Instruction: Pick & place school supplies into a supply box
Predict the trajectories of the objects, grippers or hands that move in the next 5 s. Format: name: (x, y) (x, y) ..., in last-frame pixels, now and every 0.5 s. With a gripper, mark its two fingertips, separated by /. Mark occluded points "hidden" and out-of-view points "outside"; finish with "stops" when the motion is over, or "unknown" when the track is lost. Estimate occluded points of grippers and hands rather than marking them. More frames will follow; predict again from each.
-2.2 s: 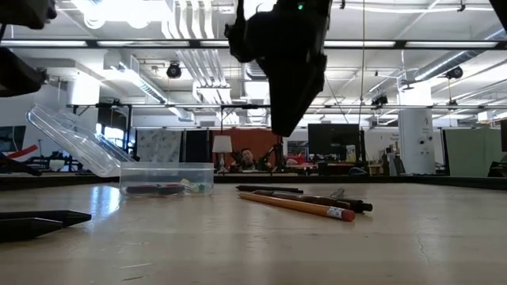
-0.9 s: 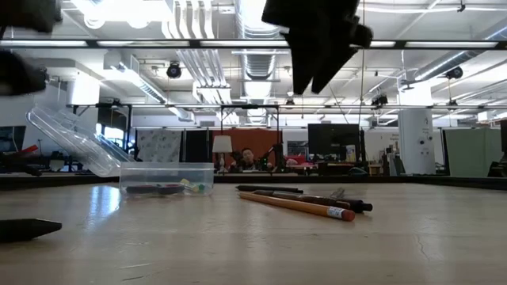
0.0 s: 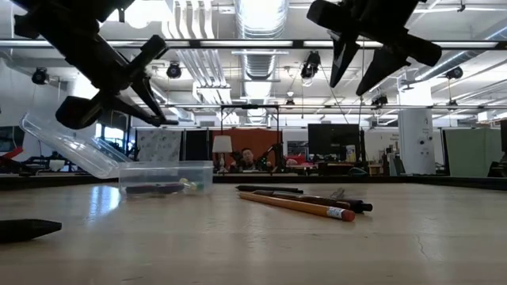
black pen: (163, 122) (160, 155) (157, 181) stops
black pen: (269, 189) (269, 189) (269, 189) (273, 187) (247, 150) (190, 132) (172, 181) stops
robot's left gripper: (160, 123)/(163, 120) (181, 78)/(189, 68) (155, 4)/outside outside outside outside outside outside outside outside outside
robot's right gripper: (332, 88)/(356, 95) (303, 99)/(320, 108) (277, 166)/(293, 168) (274, 201)/(282, 199) (249, 135)/(250, 136) (182, 112)/(187, 117) (180, 106)/(196, 119) (169, 78)/(185, 92) stops

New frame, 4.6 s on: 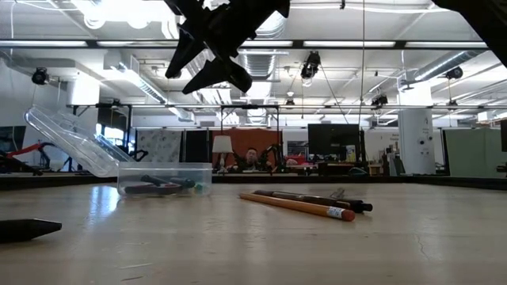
clear plastic supply box: (128, 159) (128, 159) (128, 159) (128, 159) (128, 159) (128, 159) (128, 159) (128, 159) (133, 159) (146, 160) (154, 160)
black pen: (160, 182) (160, 182) (160, 182) (160, 182) (160, 182) (160, 182) (160, 182) (160, 182) (164, 182) (173, 182) (179, 182)
black pen: (175, 182) (175, 182) (175, 182) (175, 182) (175, 182) (175, 182) (175, 182) (175, 182) (180, 182) (192, 182) (199, 182)
lavender pen: hidden hidden hidden hidden hidden hidden hidden hidden hidden (128, 104) (129, 70)
robot's left gripper: outside outside outside outside outside outside outside outside (132, 60)/(132, 58) (146, 117)/(148, 115) (147, 75)/(148, 74)

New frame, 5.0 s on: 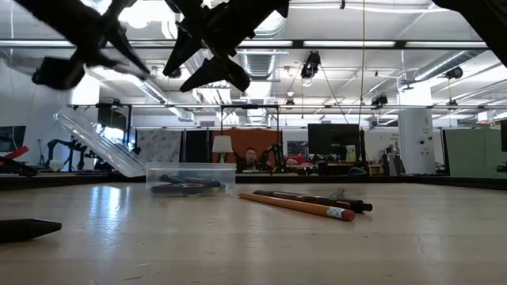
lavender pen: (129, 70) (136, 82) (140, 79) (162, 101) (183, 139) (195, 179) stops
robot's left gripper: (147, 75)/(148, 74) (152, 83)/(153, 82) (153, 83)/(155, 82) (174, 100)/(176, 99) (185, 128)/(187, 127) (180, 124)/(195, 118) (182, 62)/(192, 50) (166, 32)/(171, 13) (164, 29)/(169, 11) (167, 28)/(172, 9) (167, 23)/(173, 3)
robot's right gripper: (166, 73)/(180, 88) (166, 74)/(181, 88) (170, 53)/(183, 69) (221, 29)/(232, 41) (235, 19)/(245, 32) (246, 31)/(256, 43) (244, 21)/(251, 36) (350, 79)/(334, 86) (363, 154)/(335, 149) (352, 204)/(324, 196) (347, 215)/(341, 213)

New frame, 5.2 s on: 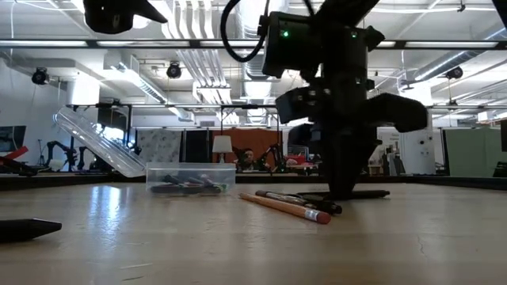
dark grey pen: (343, 195) (286, 189) (229, 183) (191, 180) stops
black pen: (22, 230) (22, 230) (22, 230) (22, 230) (22, 230) (22, 230) (22, 230) (27, 229) (87, 180) (175, 106) (185, 178)
robot's left gripper: (165, 19)/outside outside outside outside (72, 33)/outside outside outside outside (160, 83)/(161, 81) (181, 106)/(182, 105) (186, 104)/(196, 98)
robot's right gripper: (346, 214)/(344, 214) (235, 105)/(236, 107) (185, 131)/(190, 137) (195, 107)/(206, 115) (271, 66)/(274, 74) (316, 24)/(315, 37) (326, 11)/(323, 26) (326, 11)/(323, 26) (309, 9)/(315, 20) outside/(319, 7) (311, 5)/(319, 14)

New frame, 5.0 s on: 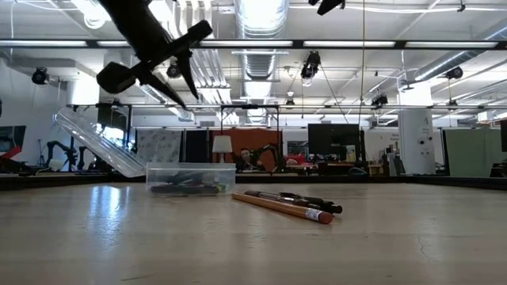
black click pen: (306, 201) (306, 201) (305, 202) (303, 203) (312, 201) (262, 191) (212, 181) (193, 176) stops
brown translucent pen: (284, 199) (284, 199) (279, 200) (266, 200) (204, 199) stops
orange pencil with eraser: (283, 207) (283, 207) (271, 206) (238, 204) (79, 202) (78, 201) (77, 201) (76, 200) (76, 200) (79, 200) (83, 199)
robot's left gripper: (186, 104)/(196, 98) outside outside outside outside outside (61, 3)/outside (14, 104)/(17, 86) (3, 148)/(4, 148) outside outside
robot's right gripper: (311, 5)/(319, 14) (312, 61)/(322, 71) (276, 152)/(295, 160) (278, 202)/(295, 202) (297, 213)/(301, 212) (233, 86)/(234, 87) (196, 120)/(205, 127) (215, 90)/(226, 97) (245, 97)/(256, 100) (245, 97)/(256, 100) (251, 99)/(262, 102)

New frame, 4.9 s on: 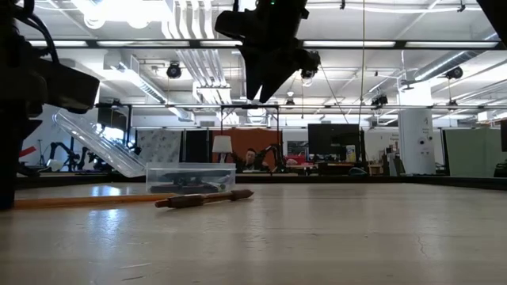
brown translucent pen: (204, 199) (205, 199) (271, 199) stops
orange pencil with eraser: (83, 200) (81, 192) (118, 215) (123, 224) (123, 224) (133, 231) (143, 123) (187, 145) (193, 198) stops
robot's left gripper: outside outside (101, 25)/(102, 25) (96, 76)/(97, 59) (100, 190)/(91, 201) outside (170, 114)/(170, 114) (191, 69)/(191, 69) (184, 125)/(191, 121) (169, 182)/(182, 184) (152, 214)/(157, 216)
robot's right gripper: (251, 99)/(262, 102) (254, 91)/(264, 95) (292, 29)/(303, 33) (326, 19)/(336, 26) (354, 55)/(365, 58) (363, 55)/(373, 59) (384, 48)/(396, 52) (389, 43)/(402, 47) stops

